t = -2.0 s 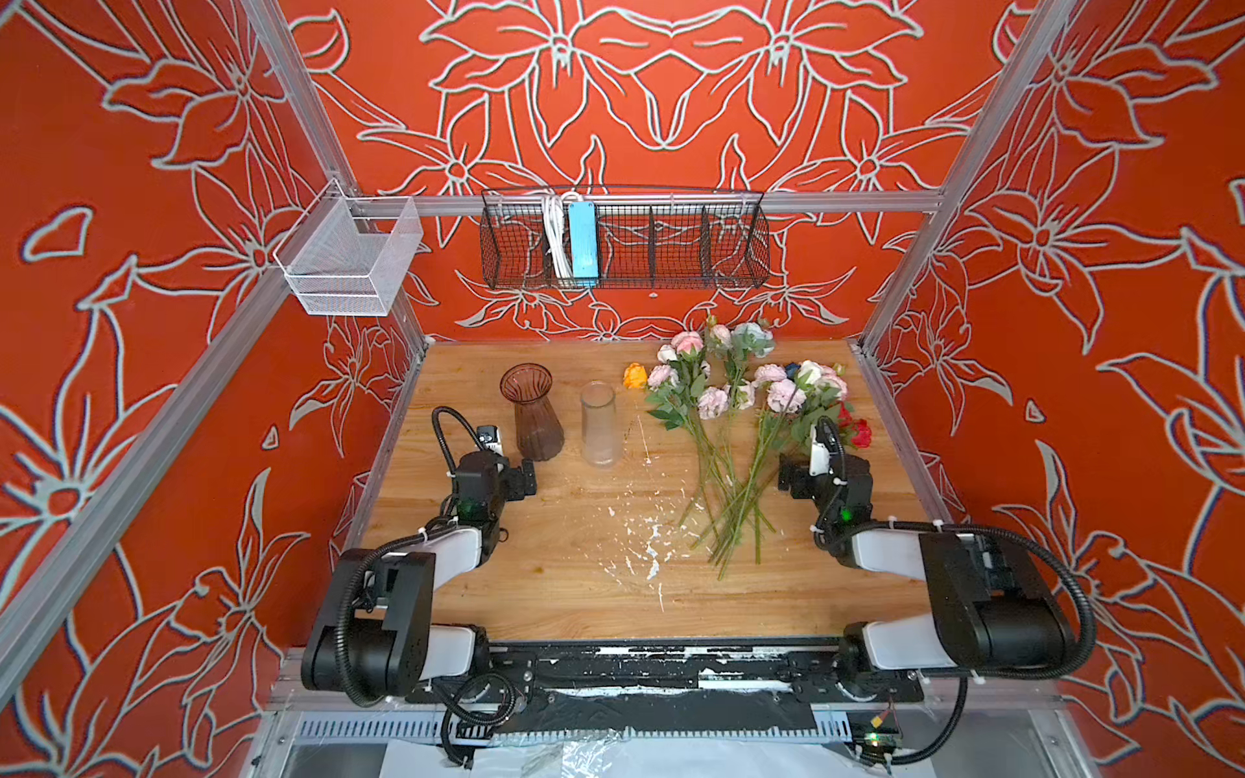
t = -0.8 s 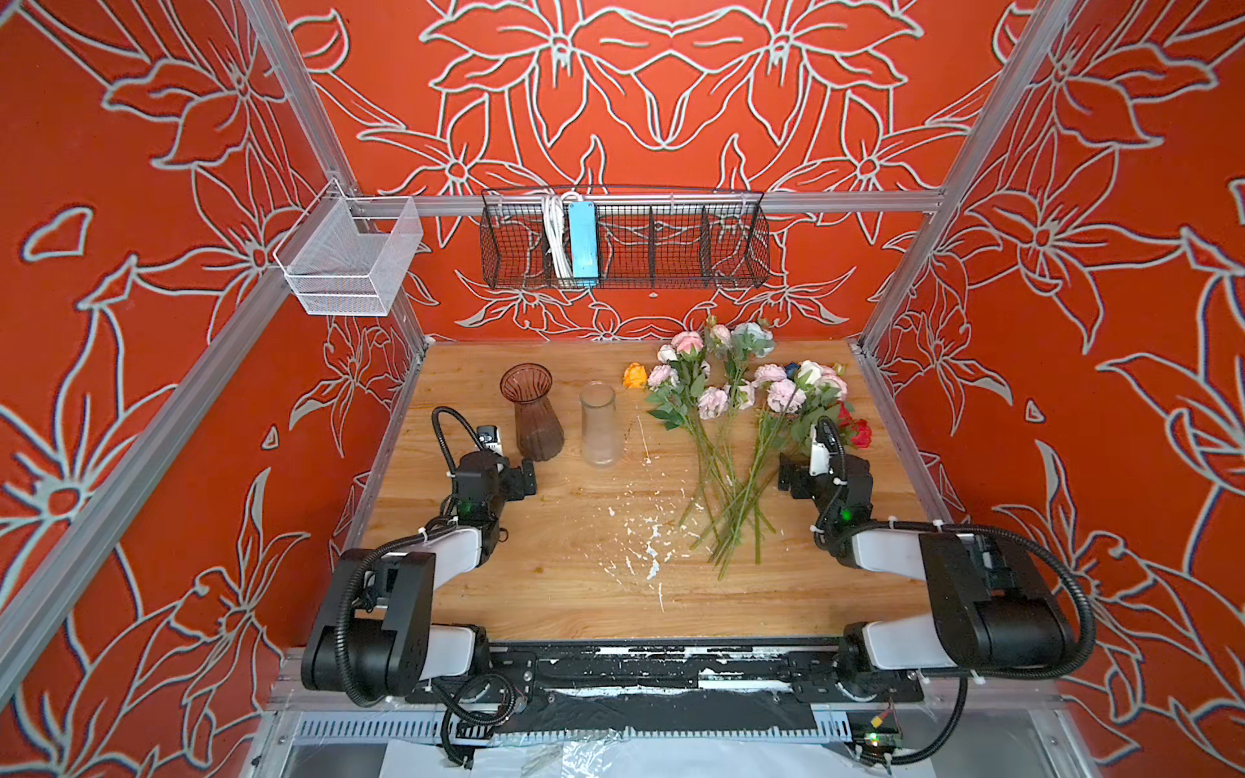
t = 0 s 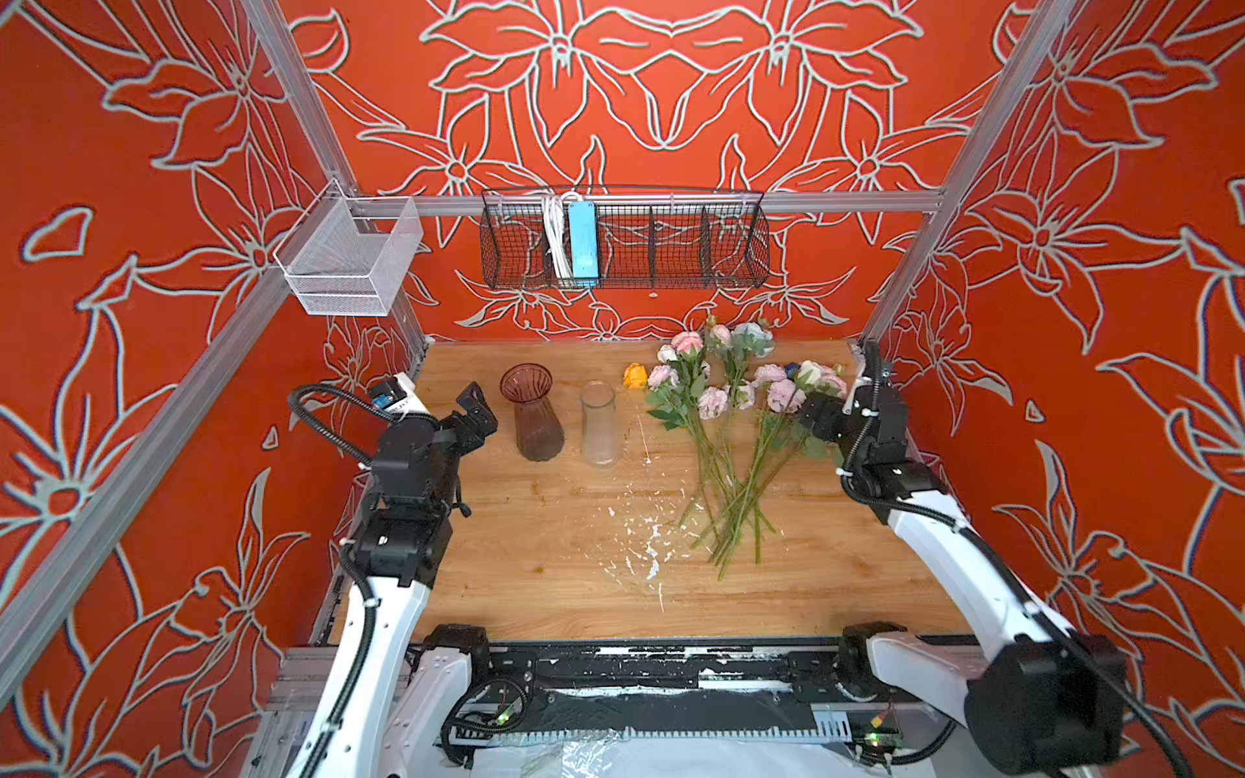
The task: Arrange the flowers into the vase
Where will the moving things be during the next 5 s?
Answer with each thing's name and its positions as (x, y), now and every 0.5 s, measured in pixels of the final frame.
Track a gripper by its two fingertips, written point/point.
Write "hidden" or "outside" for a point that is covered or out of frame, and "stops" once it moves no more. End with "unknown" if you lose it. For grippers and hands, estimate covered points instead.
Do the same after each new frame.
dark ribbed glass vase: (533, 412) (533, 412) (533, 412) (533, 412) (533, 412) (533, 412) (533, 412) (533, 412) (533, 413) (536, 419) (547, 445)
robot's left gripper: (428, 412)/(476, 386) (451, 380)/(495, 354) (484, 391)/(516, 375) (499, 389)/(519, 379) (502, 392)/(520, 382) (502, 390)/(520, 381) (502, 391)/(521, 382) (502, 391)/(521, 382) (511, 391)/(518, 388) (513, 399)/(517, 398) (518, 430)/(522, 427)
robot's right gripper: (814, 394)/(864, 408) (759, 432)/(789, 439) (662, 453)/(685, 457) (627, 464)/(643, 471) (609, 458)/(623, 465) (603, 454)/(618, 462) (599, 448)/(614, 454) (602, 445)/(618, 452) (636, 457)/(656, 461) (688, 442)/(716, 443) (715, 438)/(744, 441)

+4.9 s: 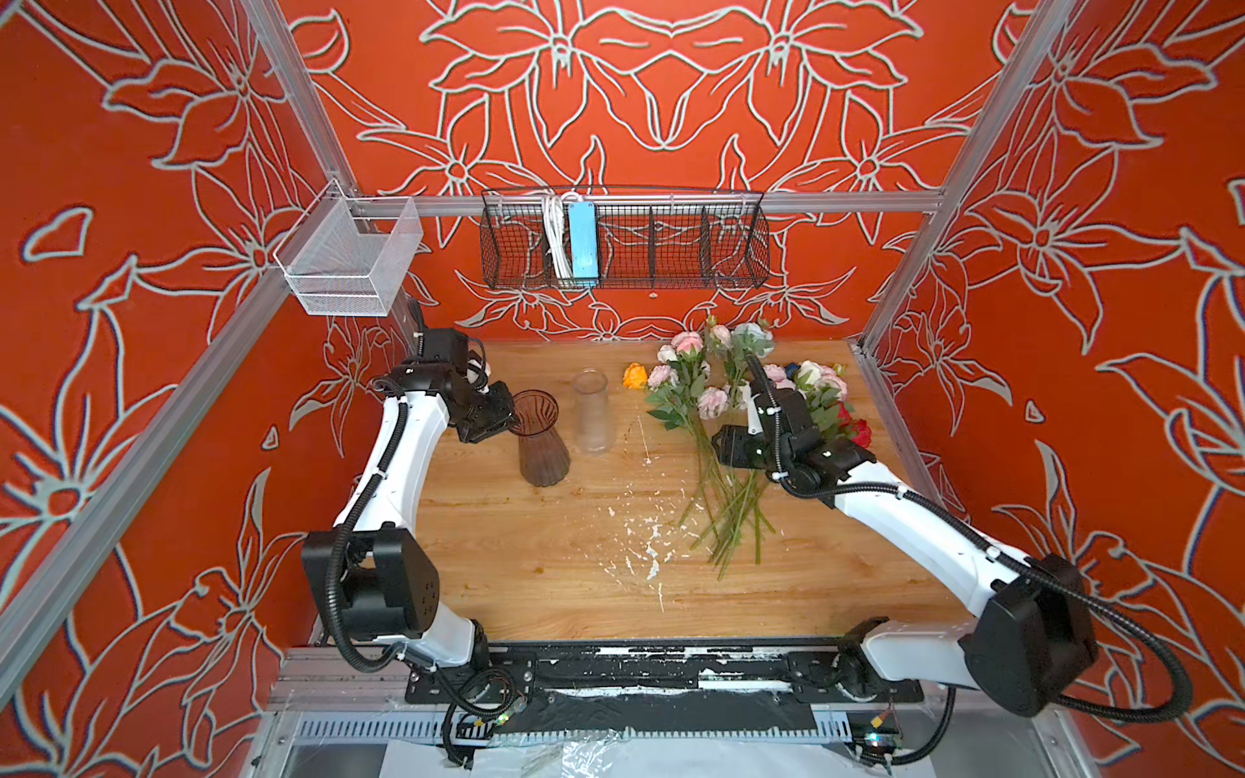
dark ribbed glass vase: (539, 438) (578, 473) (617, 493) (633, 490) stops
pink rose with leaves: (694, 399) (694, 399) (694, 399) (694, 399) (694, 399) (694, 399) (694, 399) (691, 397) (689, 364) (716, 383) (753, 350)
robot's left gripper: (515, 422)/(519, 420) (549, 466)/(554, 465) (598, 475)/(603, 474) (617, 467)/(621, 466) (615, 458)/(632, 456) (581, 447)/(608, 446) (568, 452)/(596, 449) (582, 436)/(609, 433) (591, 416)/(617, 415) (649, 412)/(671, 413) (744, 392)/(764, 398)
robot's right gripper: (712, 438)/(741, 441) (724, 430)/(750, 436) (712, 418)/(728, 422) (694, 430)/(706, 433) (689, 436)/(701, 439) (685, 439)/(697, 441) (689, 470)/(702, 471) (689, 465)/(690, 465) (687, 431)/(687, 431) (726, 490)/(727, 490) (742, 472)/(743, 472)

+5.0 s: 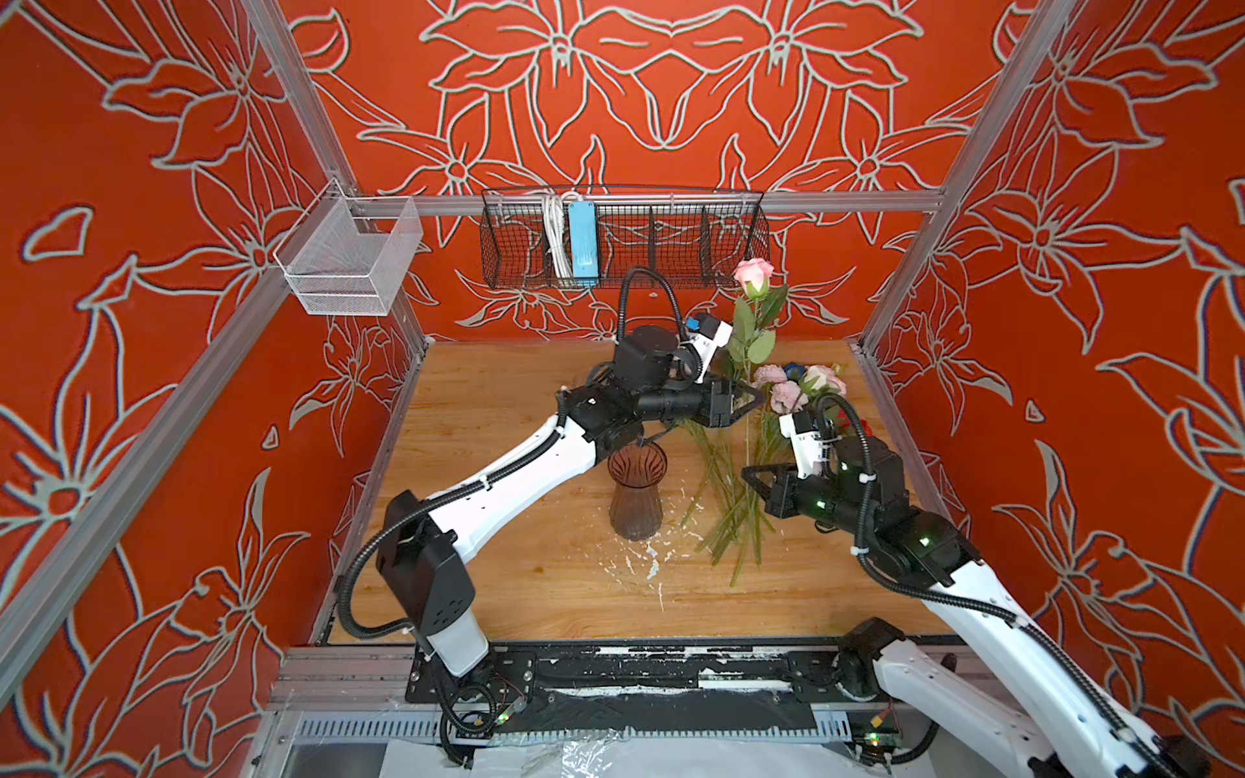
pink rose with leaves: (753, 350) (759, 345) (765, 341) (721, 236) (673, 244) (657, 331) (652, 373) stops
pale blue flower stem: (735, 399) (735, 399) (735, 399) (735, 399) (735, 399) (735, 399) (735, 399) (735, 399) (736, 397) (742, 387) (766, 377)
robot's left gripper: (744, 392)/(764, 398) (747, 398)/(766, 404) (765, 403)/(766, 403) (739, 335)/(741, 336) (642, 310)/(644, 311) (652, 384)/(654, 384) (616, 400)/(650, 414) (526, 470)/(560, 463) (538, 504)/(566, 488) (561, 469)/(593, 455) (610, 433)/(643, 431)
robot's right gripper: (742, 472)/(743, 472) (745, 470)/(745, 469) (741, 468)/(741, 468) (766, 467)/(788, 466) (775, 462)/(800, 463) (771, 467)/(796, 469) (754, 463)/(780, 466) (742, 444)/(760, 451) (714, 440)/(723, 444) (723, 432)/(724, 432) (741, 456)/(743, 456)

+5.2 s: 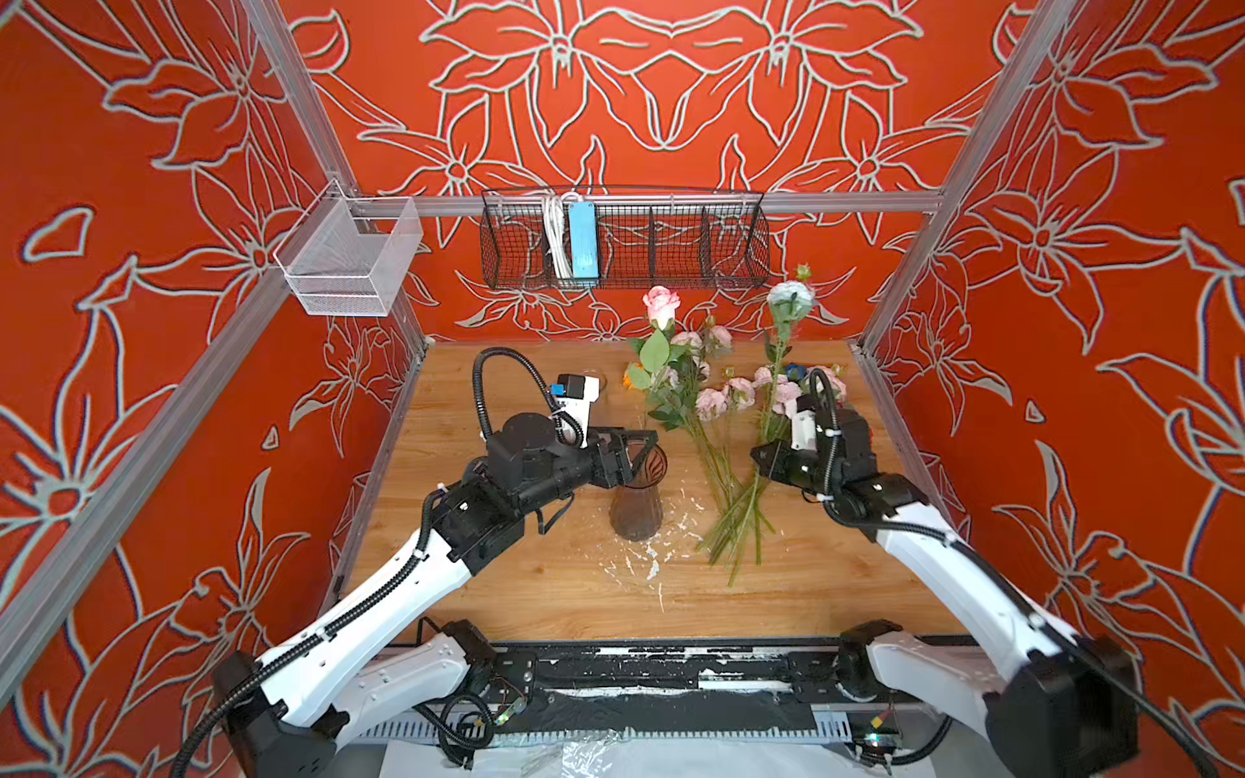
pale blue flower stem: (776, 373) (772, 350) (779, 330) (771, 285) (591, 195) (606, 249) (614, 307) (627, 322) stops
robot's left gripper: (628, 432)/(657, 437) (718, 405)/(749, 424) (767, 415)/(782, 424) (762, 391)/(764, 392) (633, 318)/(635, 319) (634, 353)/(636, 354) (629, 381)/(643, 385) (601, 392)/(636, 404) (535, 451)/(571, 448) (530, 505)/(557, 489) (541, 501)/(567, 486)
robot's right gripper: (752, 451)/(753, 452) (756, 458)/(757, 458) (741, 467)/(742, 466) (752, 475)/(768, 465) (772, 466)/(796, 465) (772, 467)/(797, 467) (761, 466)/(787, 468) (759, 456)/(785, 458) (745, 435)/(767, 441) (719, 450)/(735, 454) (732, 435)/(733, 435)

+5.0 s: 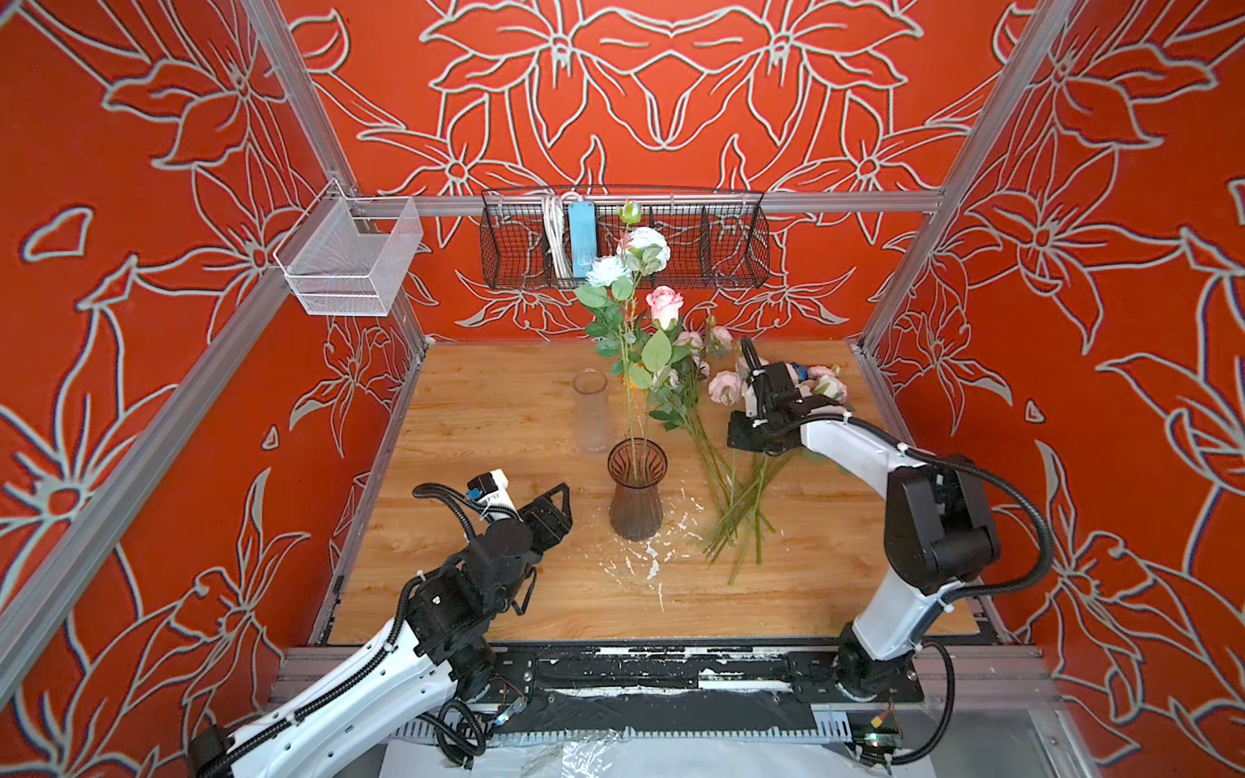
small pink peony stem: (737, 418) (749, 379) (790, 356) (745, 347) (671, 317) (644, 341) (635, 402) stops
large pink peony stem: (765, 434) (753, 438) (739, 445) (739, 445) (739, 445) (739, 445) (739, 445) (739, 445) (739, 445) (742, 442) (759, 428)
robot's left gripper: (540, 502)/(566, 486) (554, 479)/(585, 471) (561, 453)/(596, 452) (527, 483)/(561, 467) (521, 483)/(554, 466) (519, 481)/(551, 465) (530, 479)/(564, 464) (538, 477)/(571, 459) (560, 488)/(593, 467) (556, 485)/(587, 463) (541, 493)/(569, 474)
robot's right gripper: (731, 438)/(732, 438) (737, 403)/(738, 403) (764, 391)/(764, 391) (755, 408)/(756, 408) (660, 371)/(660, 371) (635, 392)/(639, 389) (643, 429)/(662, 410) (748, 417)/(771, 416) (732, 436)/(752, 437) (735, 445)/(738, 445) (745, 434)/(748, 434)

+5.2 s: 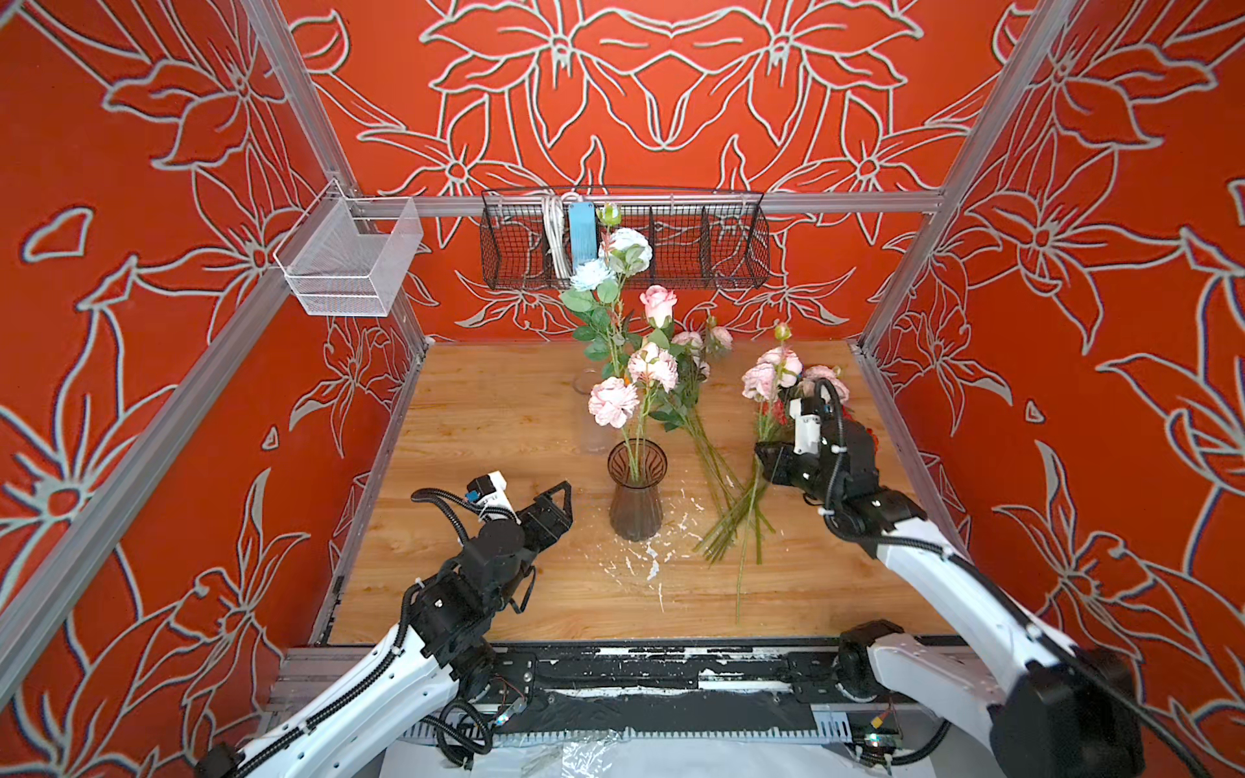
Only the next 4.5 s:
large pink peony stem: (765, 424) (765, 306) (698, 267) (614, 359) (577, 405) stops
dark blue rose: (768, 430) (768, 430) (768, 430) (768, 430) (768, 430) (768, 430) (768, 430) (767, 429) (759, 418) (757, 384)
robot's left gripper: (540, 504)/(568, 484) (544, 508)/(570, 487) (537, 501)/(560, 481) (539, 502)/(564, 482) (540, 499)/(567, 479) (555, 515)/(582, 490) (571, 506)/(598, 480) (574, 495)/(603, 471) (574, 487)/(604, 463) (572, 483)/(604, 460)
robot's right gripper: (755, 445)/(757, 446) (752, 341)/(755, 339) (676, 308)/(679, 306) (649, 400)/(667, 383) (715, 404)/(738, 397) (753, 451)/(772, 456) (759, 437)/(772, 443) (756, 439)/(765, 444) (753, 436)/(753, 437) (746, 411)/(746, 411)

